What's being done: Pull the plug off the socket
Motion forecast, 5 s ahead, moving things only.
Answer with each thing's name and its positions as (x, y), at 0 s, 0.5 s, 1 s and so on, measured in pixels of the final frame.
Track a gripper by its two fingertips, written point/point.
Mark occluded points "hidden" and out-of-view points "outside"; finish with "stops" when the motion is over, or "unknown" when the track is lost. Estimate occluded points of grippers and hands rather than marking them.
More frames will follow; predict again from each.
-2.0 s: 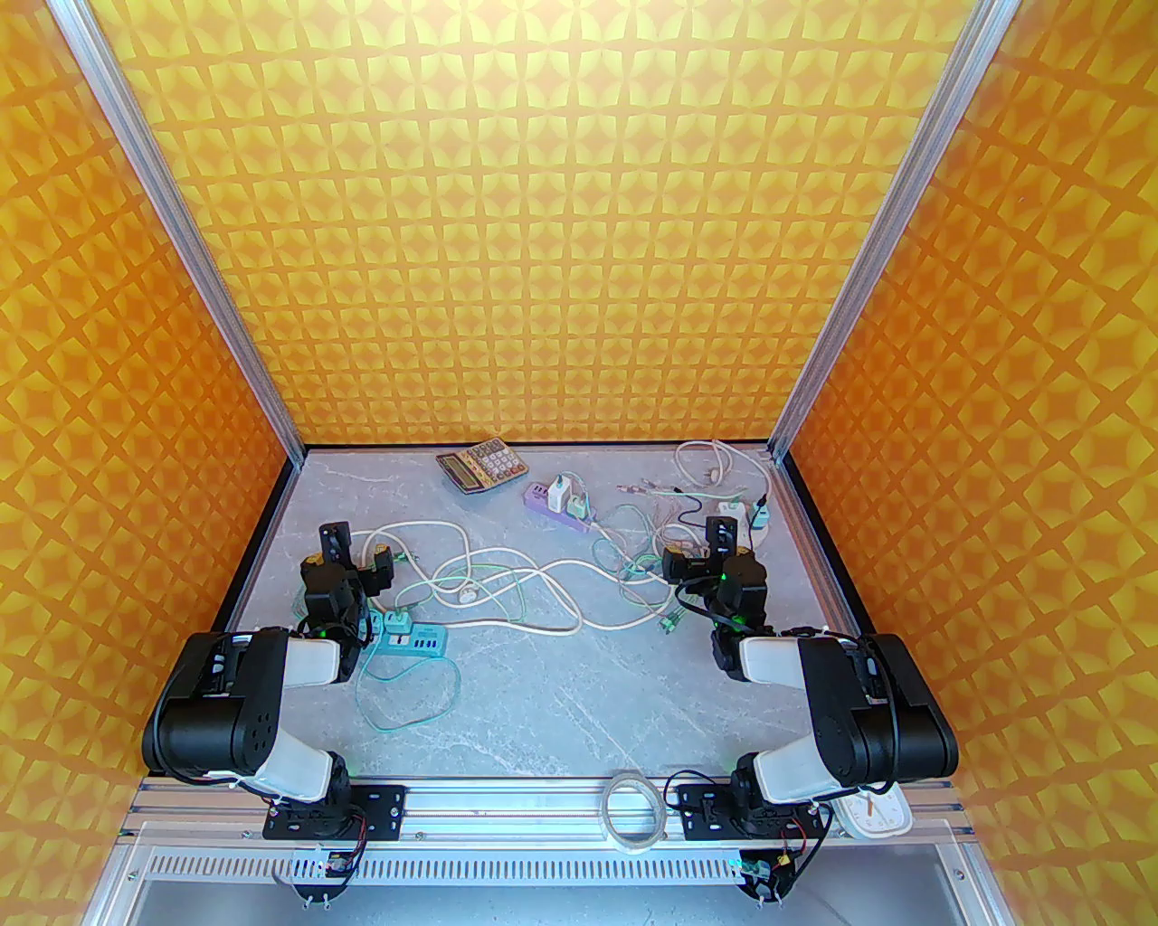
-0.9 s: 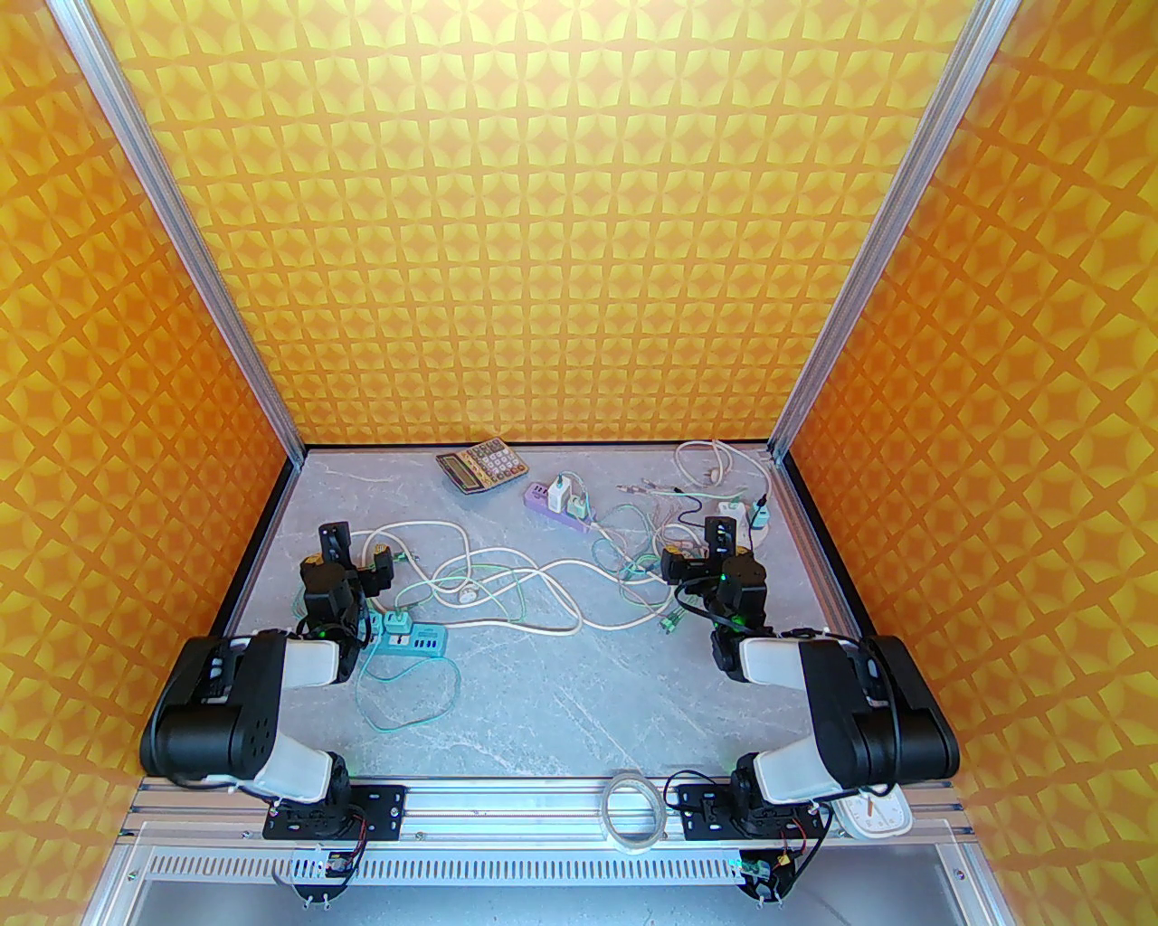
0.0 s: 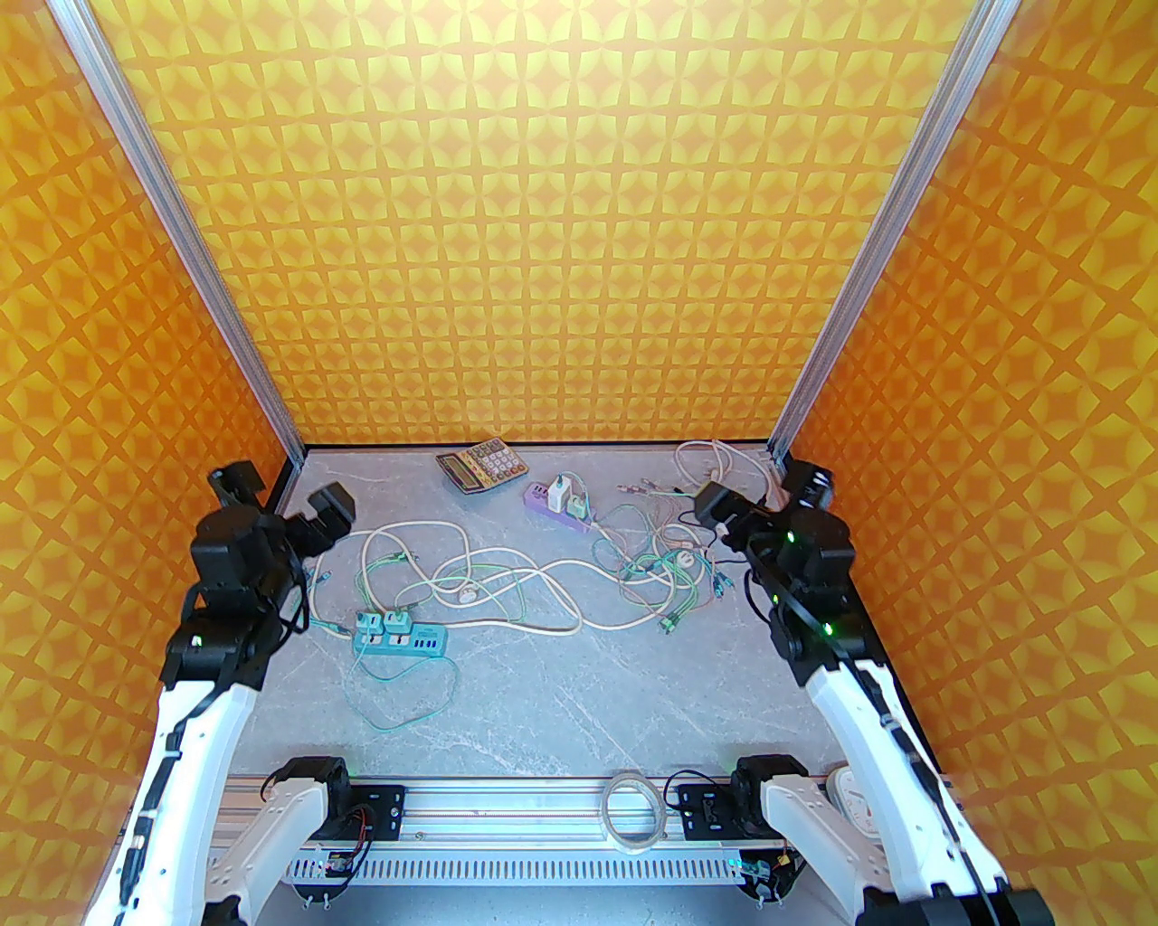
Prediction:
teal power strip: (400, 638) (400, 638) (400, 638) (400, 638) (400, 638) (400, 638) (401, 638) (404, 637) (407, 637) (418, 624) (416, 626)
teal plug with teal cable: (369, 622) (369, 622) (369, 622) (369, 622) (369, 622) (369, 622) (370, 621) (372, 619) (374, 617) (387, 602) (387, 604)
left gripper: (275, 528)/(337, 499) (322, 586)/(380, 561) (312, 595)/(369, 569) (293, 596)/(349, 567) (291, 598)/(347, 569) (289, 601)/(345, 572) (287, 603)/(343, 574) (284, 603)/(341, 574) (282, 604)/(338, 575) (291, 619)/(337, 593) (317, 642)/(353, 622)
right gripper: (709, 499)/(778, 521) (610, 548)/(675, 528) (486, 628)/(526, 577) (425, 657)/(441, 606) (415, 651)/(428, 605) (406, 644)/(415, 604) (400, 639)/(407, 605) (400, 637)/(407, 606) (400, 635)/(407, 608) (411, 620)/(418, 593) (411, 622)/(418, 595)

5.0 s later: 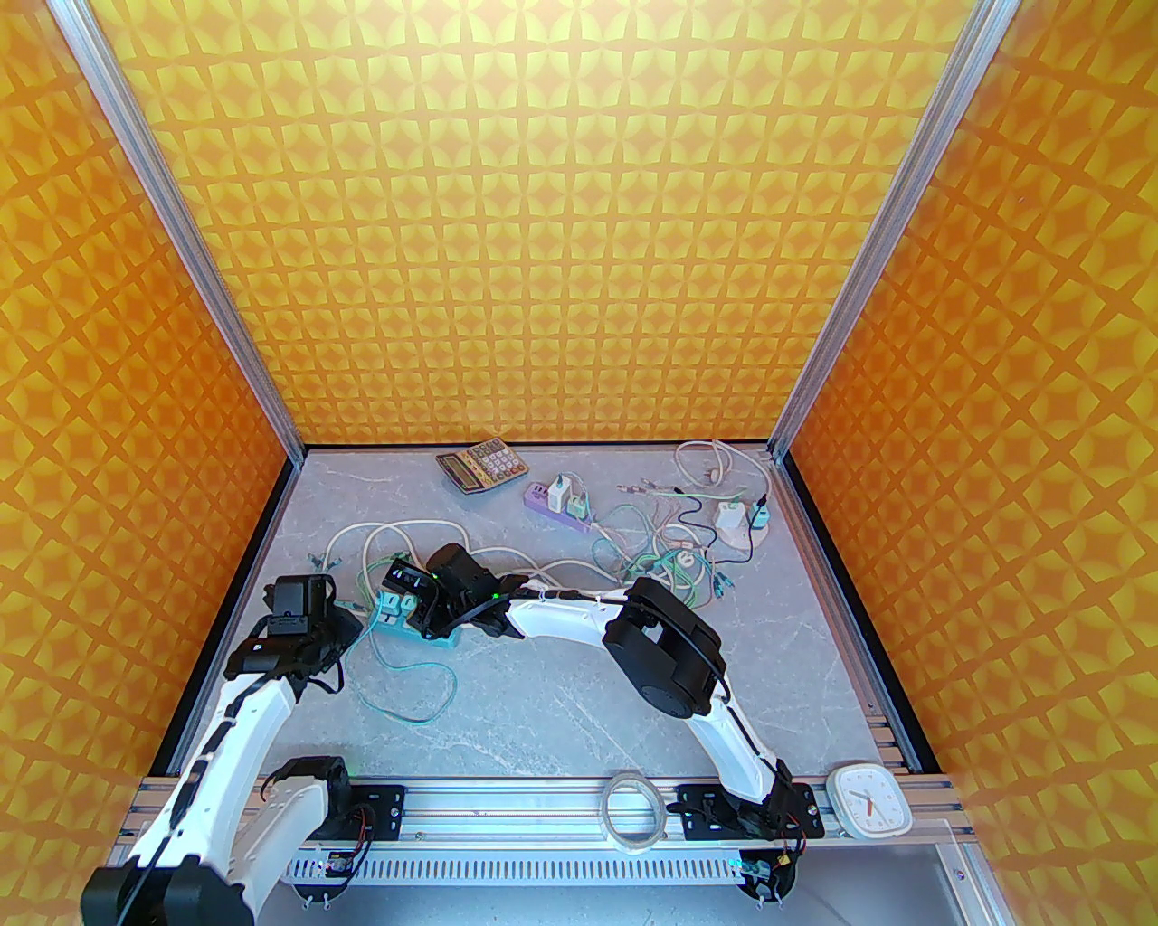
teal power strip: (416, 626) (409, 640) stops
teal plug with green cable: (413, 608) (405, 620) (405, 624) (405, 627) (405, 629) (405, 629) (405, 630) (404, 633) (402, 630) (438, 596) (486, 562)
left gripper: (317, 642)/(353, 622) (295, 626)/(335, 602) (306, 631)/(344, 607) (317, 636)/(354, 613) (329, 644)/(365, 622) (340, 645)/(373, 624) (348, 644)/(376, 622) (348, 644)/(375, 623) (349, 644)/(374, 624) (345, 645)/(374, 624) (339, 645)/(373, 624)
right gripper: (411, 622)/(418, 595) (402, 635)/(411, 608) (402, 637)/(411, 611) (402, 640)/(411, 614) (402, 642)/(411, 617) (402, 642)/(411, 617) (402, 643)/(411, 617) (401, 645)/(410, 620) (398, 643)/(407, 618) (432, 607)/(446, 585) (476, 570)/(496, 552)

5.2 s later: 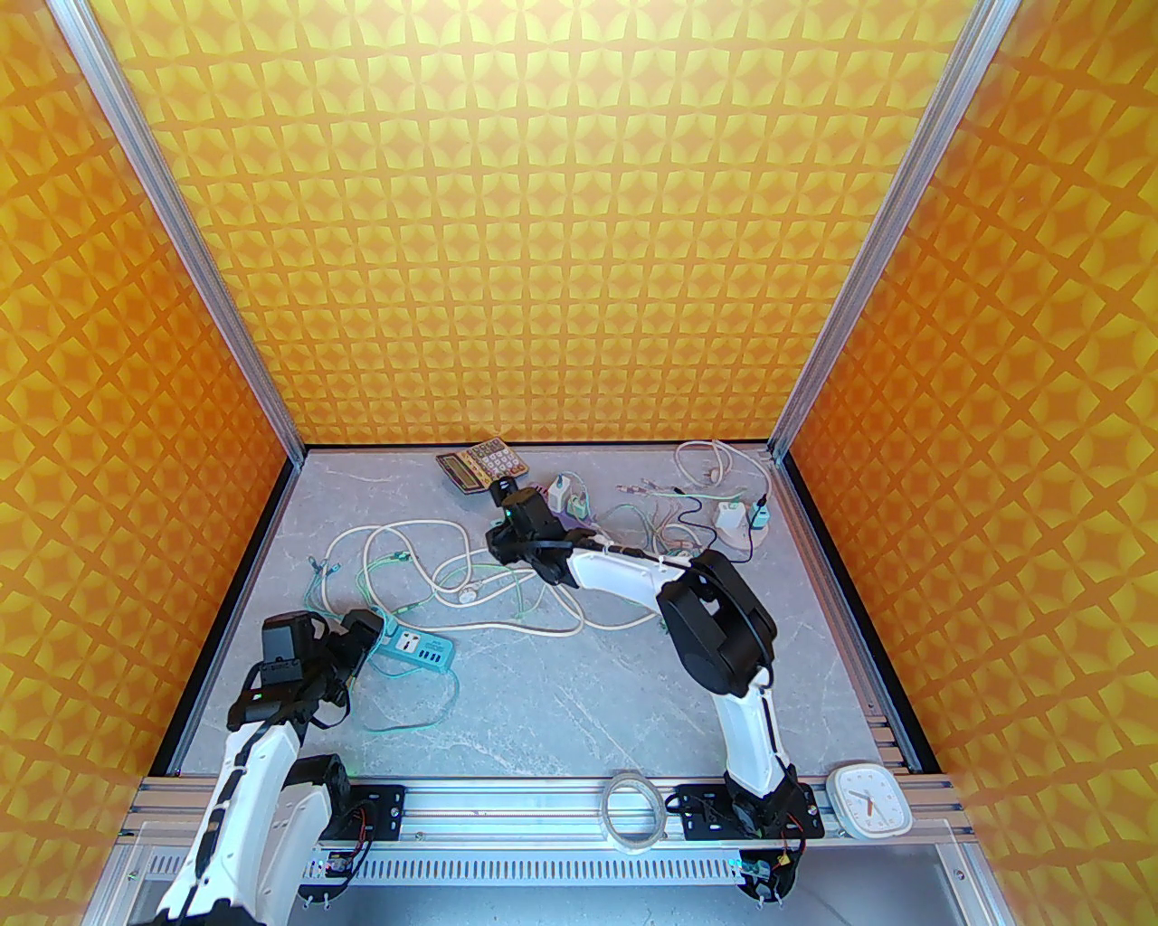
left gripper: (337, 646)/(373, 624) (304, 634)/(349, 607) (268, 615)/(320, 586) (308, 619)/(359, 585) (355, 646)/(406, 603) (359, 640)/(408, 602) (363, 637)/(403, 607) (369, 633)/(394, 614) (366, 636)/(389, 616) (363, 637)/(386, 617) (356, 632)/(379, 612)
right gripper: (494, 555)/(516, 539) (494, 554)/(527, 537) (485, 548)/(534, 530) (462, 624)/(504, 583) (463, 639)/(504, 597) (452, 649)/(492, 604) (450, 651)/(489, 605) (437, 657)/(471, 612) (421, 660)/(445, 629) (408, 668)/(426, 646) (408, 673)/(425, 651)

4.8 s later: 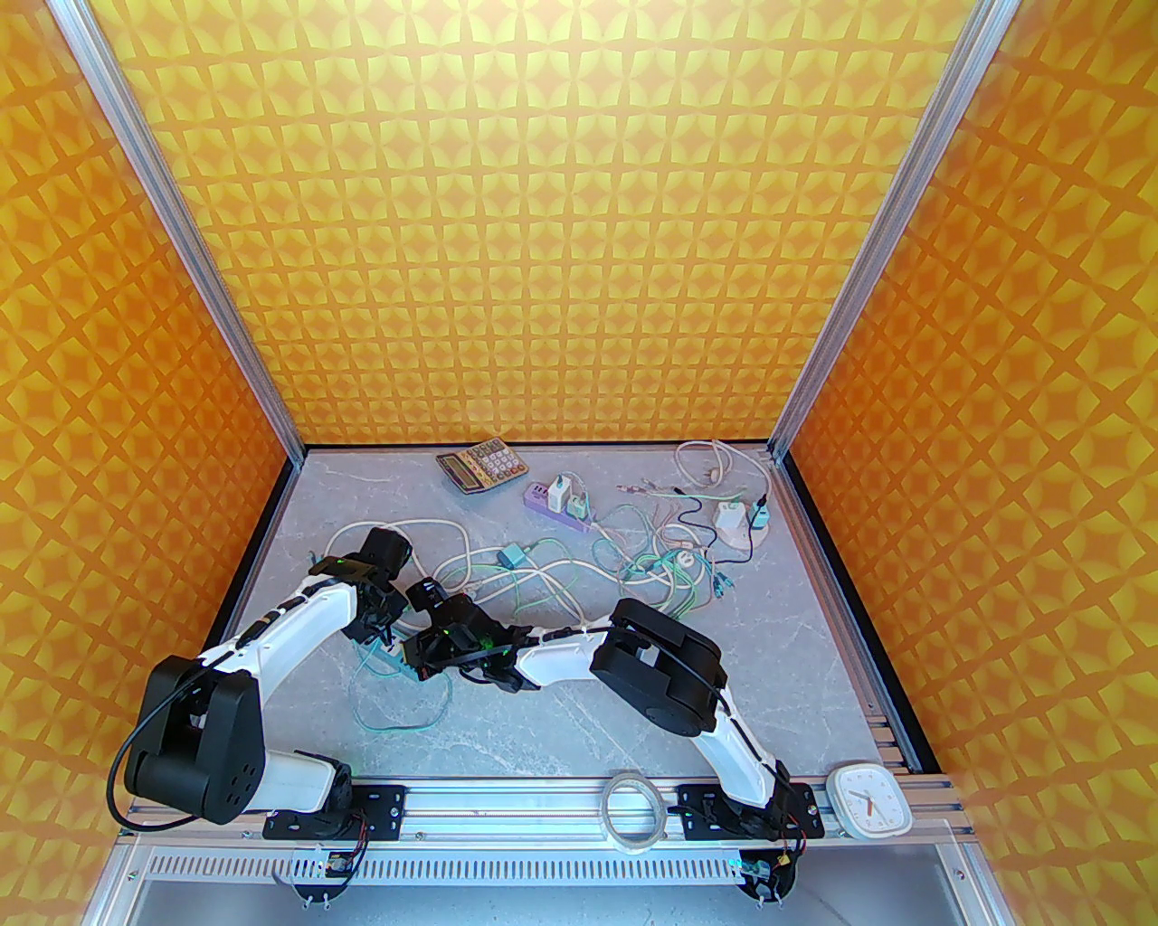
teal plug with teal cable: (373, 626) (357, 614) (341, 603) (326, 591) (312, 612) (298, 633) (301, 622) (309, 603) (315, 587) stops
left gripper: (362, 637)/(385, 617) (346, 625)/(370, 605) (331, 612)/(355, 593) (315, 600)/(340, 581) (295, 626)/(331, 592) (275, 651)/(322, 604) (309, 637)/(361, 595) (357, 611)/(412, 581) (394, 593)/(452, 571) stops
right gripper: (409, 673)/(425, 651) (408, 672)/(425, 650) (406, 672)/(424, 649) (405, 671)/(423, 647) (441, 639)/(475, 611) (476, 607)/(527, 575) (510, 584)/(564, 556) (545, 563)/(598, 540) (570, 539)/(620, 520) (560, 512)/(601, 487) (554, 527)/(594, 497)

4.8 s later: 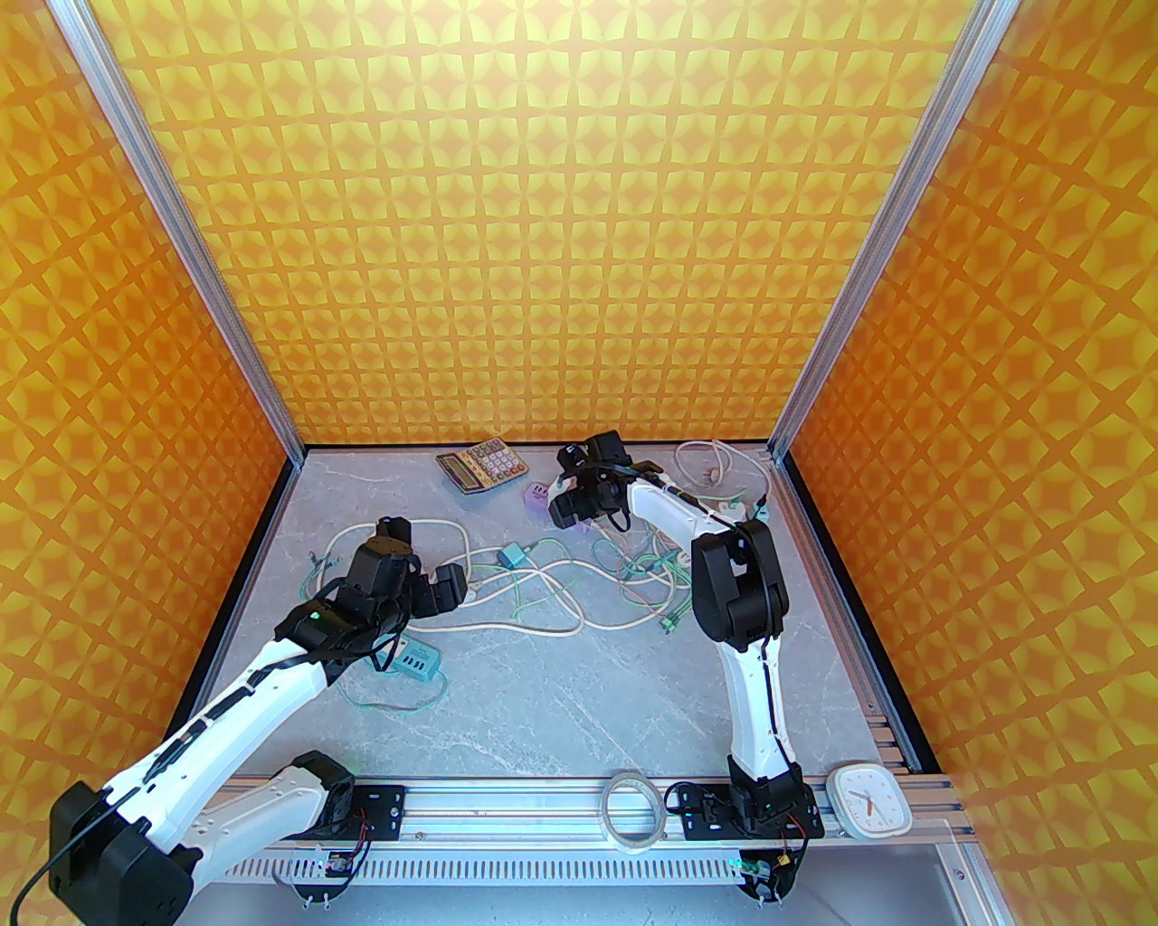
right gripper: (557, 517)/(597, 490) (550, 541)/(590, 508) (519, 566)/(559, 532) (531, 545)/(574, 514) (563, 522)/(604, 496) (597, 511)/(629, 489) (587, 517)/(614, 493) (582, 516)/(607, 493) (576, 518)/(599, 496) (571, 518)/(592, 498) (565, 521)/(585, 503)

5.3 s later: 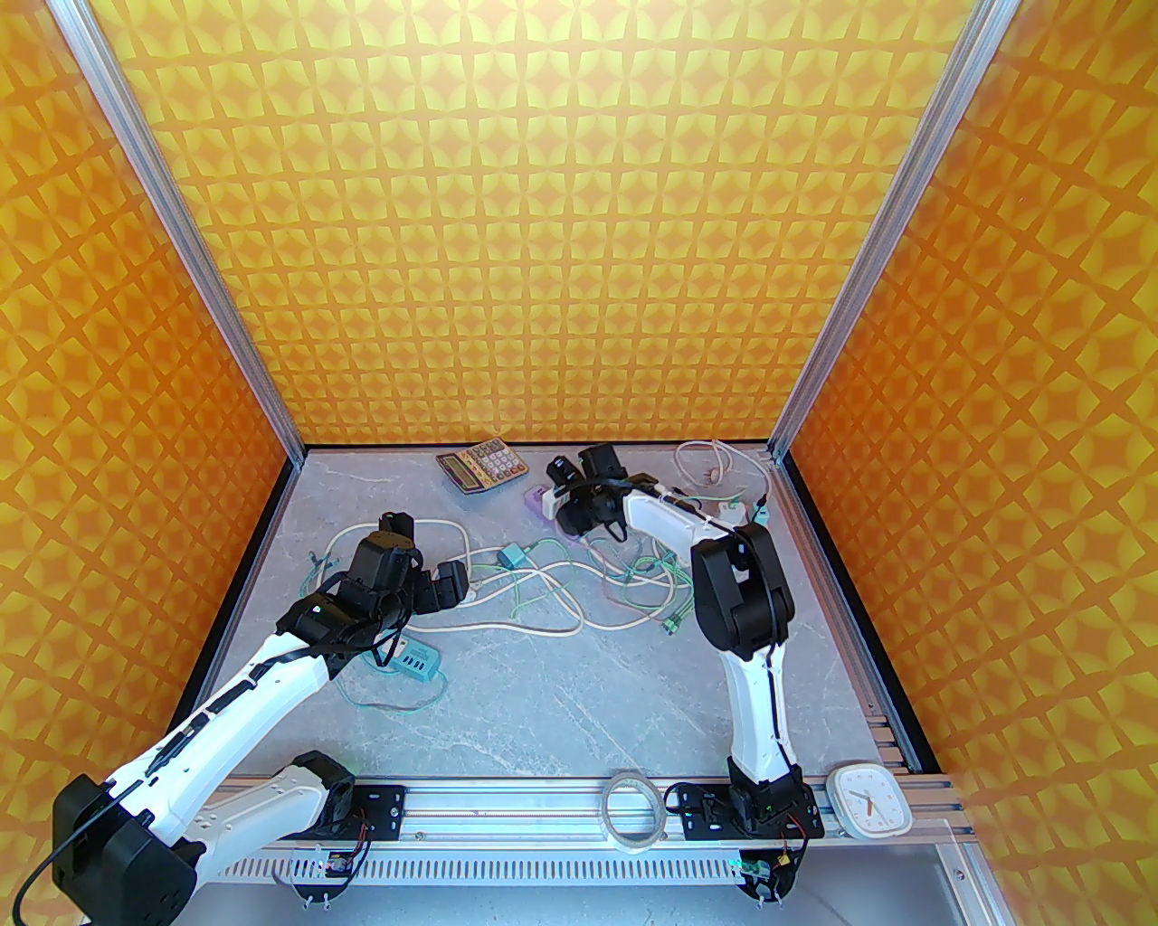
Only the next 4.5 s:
purple power strip: (555, 514) (546, 528) (536, 543) stops
light green plug: (570, 517) (561, 531) (552, 545) (550, 549) (550, 551) (549, 554) (553, 554) (553, 557) (553, 553) (575, 529)
white plug: (554, 503) (545, 517) (536, 531) stops
left gripper: (400, 595)/(458, 575) (428, 568)/(473, 546) (456, 541)/(489, 518) (473, 537)/(501, 514) (488, 538)/(511, 516) (497, 539)/(517, 519) stops
right gripper: (561, 526)/(581, 508) (552, 540)/(572, 522) (543, 554)/(563, 536) (541, 558)/(561, 540) (541, 560)/(561, 542) (540, 563)/(560, 545) (544, 563)/(564, 545) (544, 566)/(563, 548) (544, 562)/(564, 544) (566, 539)/(586, 520)

